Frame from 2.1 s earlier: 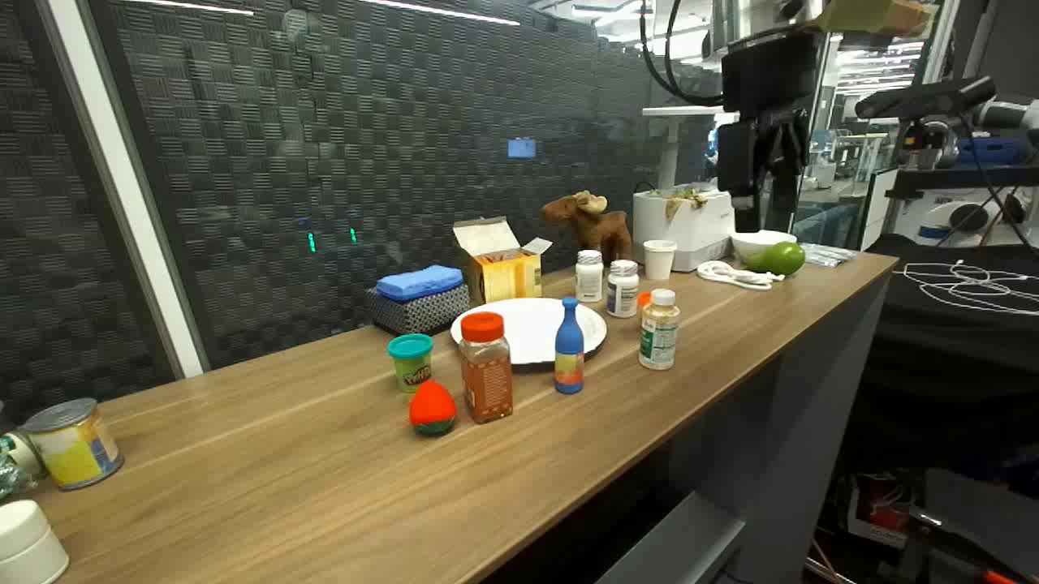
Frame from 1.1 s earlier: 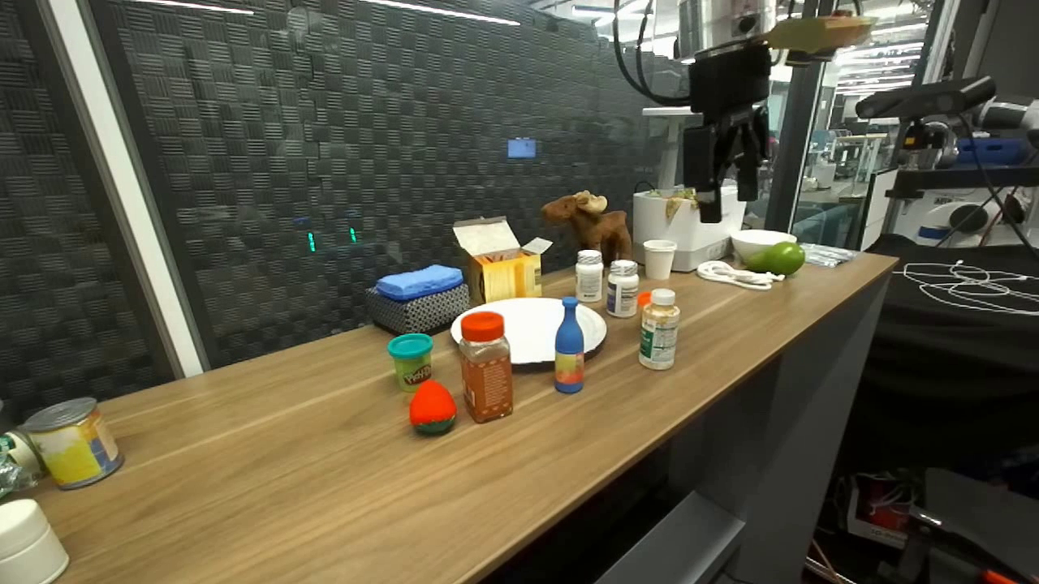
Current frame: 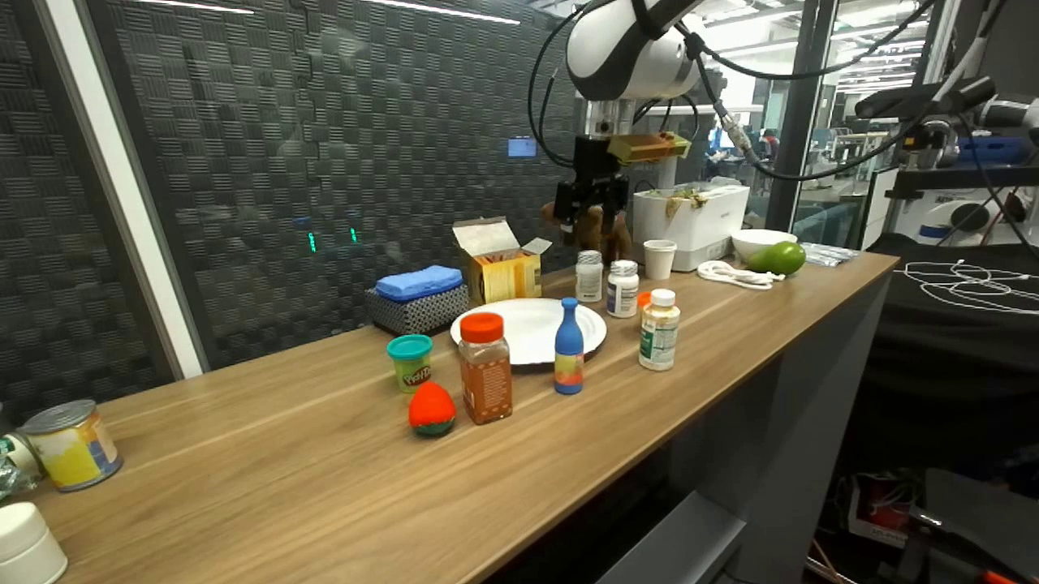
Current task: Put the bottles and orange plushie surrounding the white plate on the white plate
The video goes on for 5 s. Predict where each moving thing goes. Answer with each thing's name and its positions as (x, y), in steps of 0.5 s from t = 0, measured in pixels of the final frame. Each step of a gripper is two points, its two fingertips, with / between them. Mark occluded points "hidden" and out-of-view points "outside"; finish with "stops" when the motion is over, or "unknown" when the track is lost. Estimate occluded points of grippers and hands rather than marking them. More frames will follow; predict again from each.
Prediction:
white pill bottle: (589, 276) (589, 276) (571, 267) (551, 257) (535, 261) (522, 276) (508, 291) stops
gripper: (606, 237)/(572, 247) (601, 251)/(580, 258) (607, 254)/(592, 259) (581, 224)/(566, 231) (531, 235)/(515, 243) (516, 262)/(502, 270) (513, 262)/(492, 274) (538, 211)/(505, 227) (628, 207)/(594, 221) (658, 245)/(626, 261) (646, 261)/(615, 275)

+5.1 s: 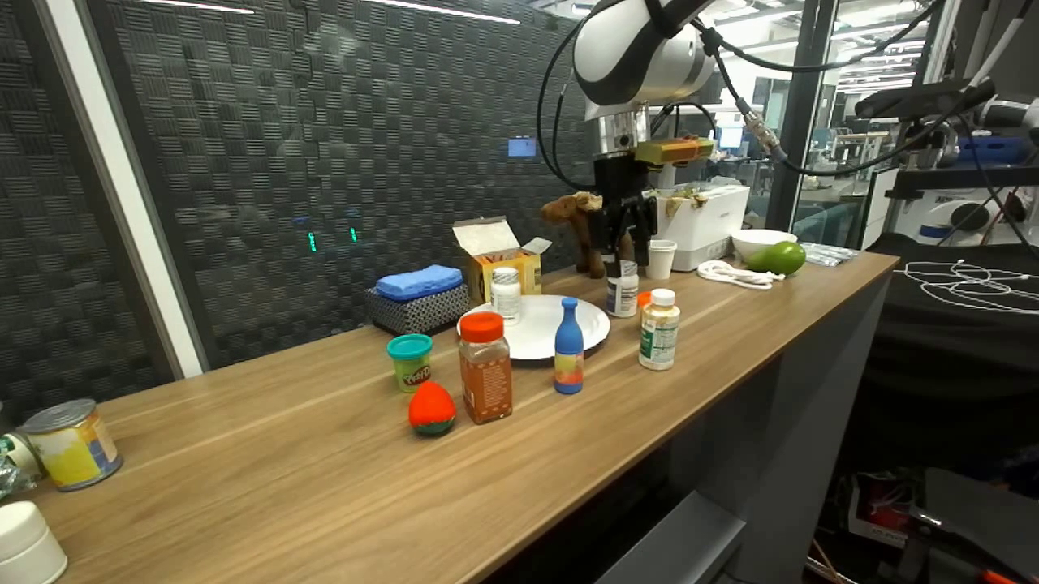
white pill bottle with dark label: (622, 289) (619, 275) (593, 280) (566, 285) (542, 291) stops
gripper: (643, 266)/(617, 278) (630, 259)/(616, 266) (600, 212)/(585, 219) (565, 248)/(550, 255) (553, 271)/(538, 277) (556, 264)/(531, 275) (589, 215)/(549, 223) (644, 235)/(595, 243) (678, 281)/(623, 290) (693, 297)/(637, 308) (685, 290)/(630, 300)

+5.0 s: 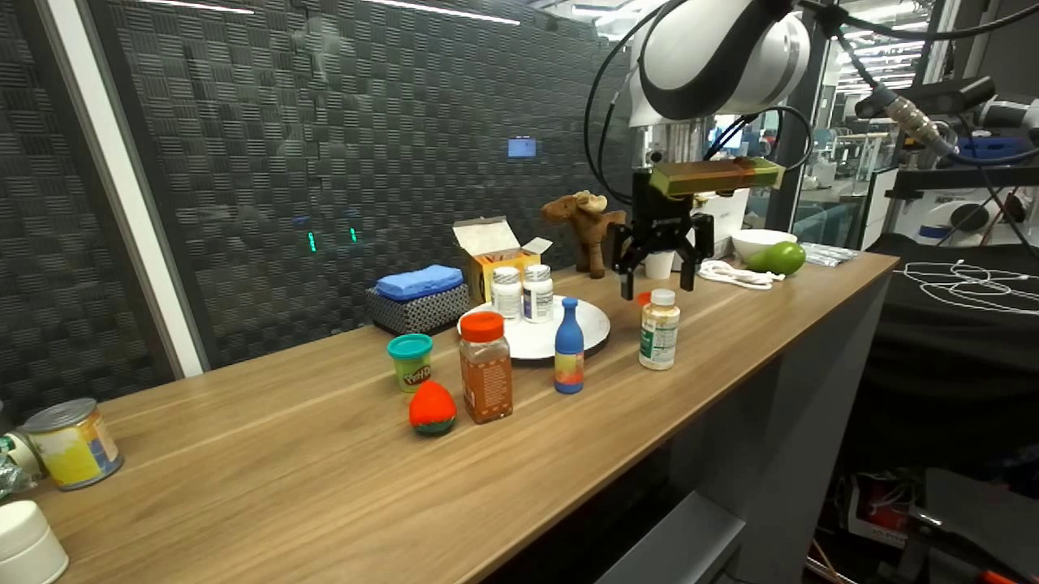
yellow tub with orange lid: (651, 311) (651, 311) (651, 311) (653, 311) (655, 304) (632, 285) (596, 291) (576, 303) (568, 307) stops
gripper: (685, 290)/(630, 300) (682, 293)/(629, 301) (687, 296)/(635, 304) (684, 301)/(639, 307) (674, 303)/(646, 307) (653, 271)/(626, 274) (611, 282)/(584, 286) (589, 292)/(564, 296) (589, 293)/(556, 299) (575, 265)/(531, 272) (531, 249)/(482, 256)

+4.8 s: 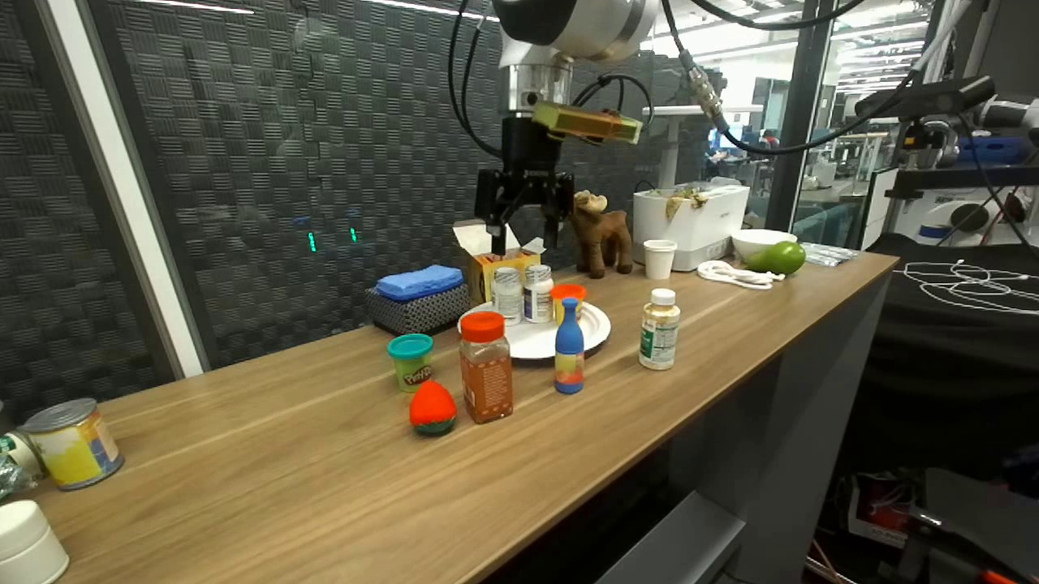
green Play-Doh tub with teal lid: (412, 362) (412, 362) (412, 362) (412, 362) (412, 362) (414, 357) (419, 343) (440, 317) (455, 292) (466, 293) (475, 306)
gripper: (550, 250)/(503, 257) (503, 262)/(452, 272) (472, 303)/(423, 327) (449, 314)/(399, 341) (442, 329)/(394, 359) (434, 341)/(400, 362) (431, 334)/(405, 350) (451, 305)/(426, 318) (467, 278)/(442, 288) (477, 283)/(453, 293) (485, 297)/(464, 309)

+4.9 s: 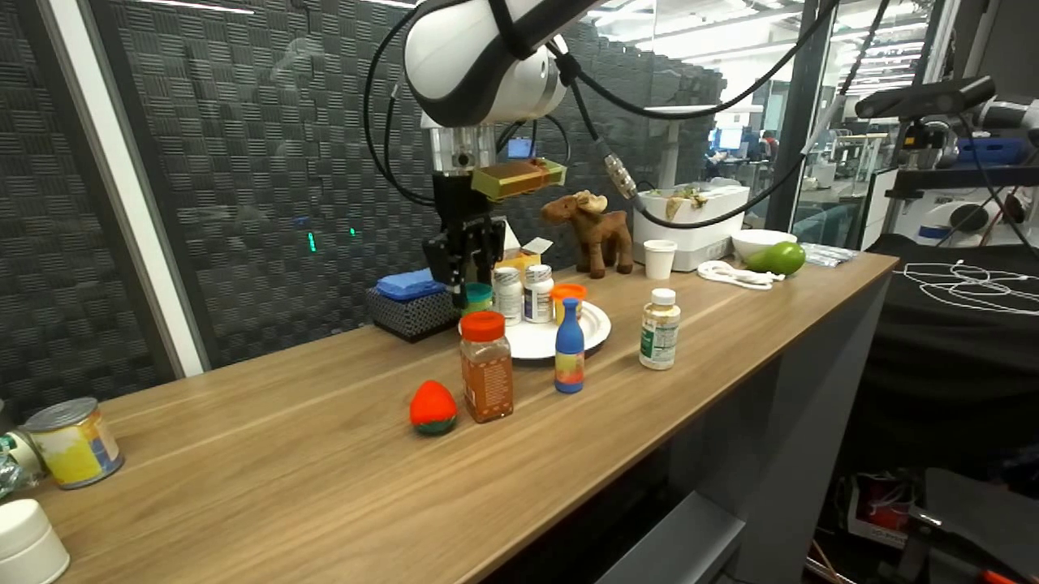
green Play-Doh tub with teal lid: (474, 307) (478, 305) (484, 303) (495, 312) stops
gripper: (485, 296)/(463, 308) (484, 295)/(466, 309) (491, 291)/(476, 304) (497, 287)/(478, 307) (498, 281)/(475, 305) (491, 273)/(467, 294) (499, 236)/(466, 252) (573, 204)/(528, 215) (603, 201)/(553, 212) (611, 205)/(559, 220) (639, 236)/(578, 253)

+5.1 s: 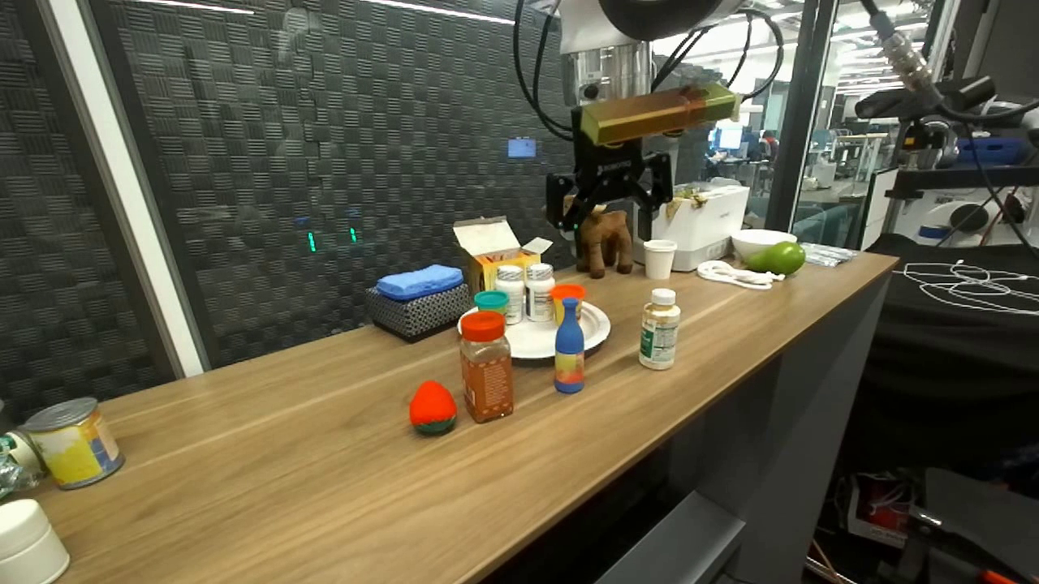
supplement bottle with green label: (659, 329) (659, 329) (659, 329) (659, 329) (654, 327) (615, 308) (577, 290) (561, 302) (583, 295) (586, 296) (581, 307)
gripper: (643, 240)/(581, 256) (676, 264)/(612, 277) (683, 286)/(617, 293) (680, 299)/(633, 304) (671, 304)/(650, 307) (641, 265)/(621, 269) (588, 258)/(567, 262) (569, 277)/(549, 281) (592, 270)/(573, 274) (599, 272)/(580, 275) (592, 286)/(574, 288)

